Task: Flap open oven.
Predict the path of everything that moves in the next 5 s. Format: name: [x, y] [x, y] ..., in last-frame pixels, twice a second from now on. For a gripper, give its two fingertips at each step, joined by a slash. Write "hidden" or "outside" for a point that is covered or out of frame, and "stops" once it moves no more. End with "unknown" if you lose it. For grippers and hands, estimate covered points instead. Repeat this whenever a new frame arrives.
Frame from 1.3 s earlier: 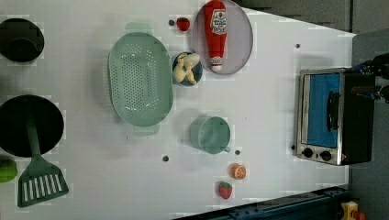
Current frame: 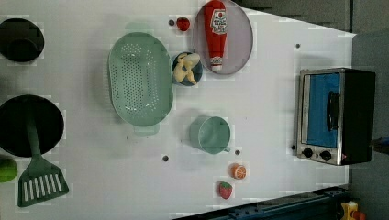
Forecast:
blue oven door with black handle: [323, 110] [323, 110] [323, 110] [323, 110] [323, 110] [322, 110] [319, 110] [305, 109] [293, 109] [290, 109] [289, 109]
robot gripper: [371, 143]/[373, 145] [368, 130]/[370, 131] [365, 116]/[367, 118] [348, 114]/[348, 115] [335, 114]/[332, 115] [331, 113]/[327, 114] [322, 110]/[318, 111] [298, 108]/[295, 110] [281, 108]/[278, 110] [278, 107]/[275, 110] [280, 96]/[277, 102]

